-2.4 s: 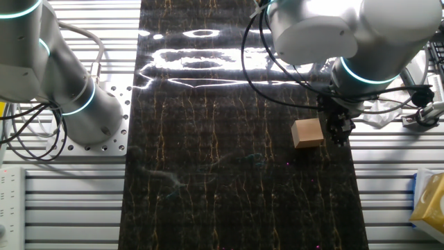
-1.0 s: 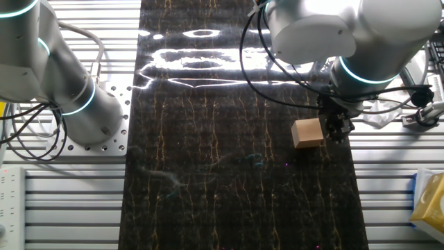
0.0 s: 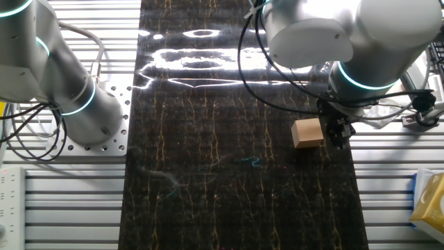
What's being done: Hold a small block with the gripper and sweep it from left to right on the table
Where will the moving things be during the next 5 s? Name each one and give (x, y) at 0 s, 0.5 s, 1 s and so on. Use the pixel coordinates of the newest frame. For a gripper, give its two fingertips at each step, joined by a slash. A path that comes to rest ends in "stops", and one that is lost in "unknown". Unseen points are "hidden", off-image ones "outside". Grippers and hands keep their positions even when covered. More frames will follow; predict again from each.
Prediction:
gripper: (321, 121)/(330, 141) (320, 117)/(331, 144) (320, 117)/(330, 144) (319, 116)/(329, 144) (318, 116)/(327, 143) (316, 116)/(326, 143) (315, 116)/(324, 143) (313, 115)/(322, 143) (313, 116)/(321, 143) (312, 116)/(320, 143) (309, 116)/(317, 144)

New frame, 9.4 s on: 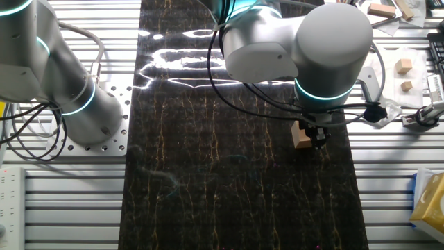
small wooden block: (307, 133) (307, 133) (307, 133) (307, 133) (307, 132) (307, 130) (307, 128) (307, 127) (307, 125) (307, 124) (307, 120)
gripper: (308, 122)/(314, 142) (309, 123)/(314, 142) (309, 123)/(314, 142) (309, 123)/(314, 142) (309, 122)/(314, 142) (310, 121)/(314, 140) (310, 118)/(314, 137) (310, 117)/(313, 136) (310, 116)/(313, 135) (310, 113)/(313, 132) (310, 109)/(312, 128)

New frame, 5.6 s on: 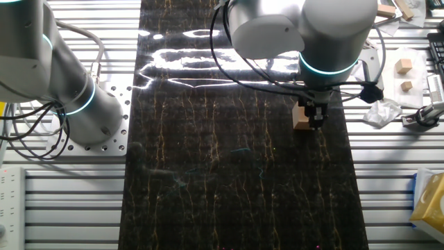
small wooden block: (307, 116) (307, 115) (306, 113) (306, 111) (305, 109) (304, 106) (303, 102) (303, 99) (302, 97) stops
gripper: (310, 105)/(313, 124) (310, 104)/(312, 123) (310, 102)/(312, 121) (309, 100)/(311, 119) (309, 97)/(310, 116) (308, 95)/(309, 113) (307, 91)/(308, 109) (306, 89)/(307, 107) (306, 87)/(307, 104) (306, 85)/(307, 103) (306, 82)/(307, 100)

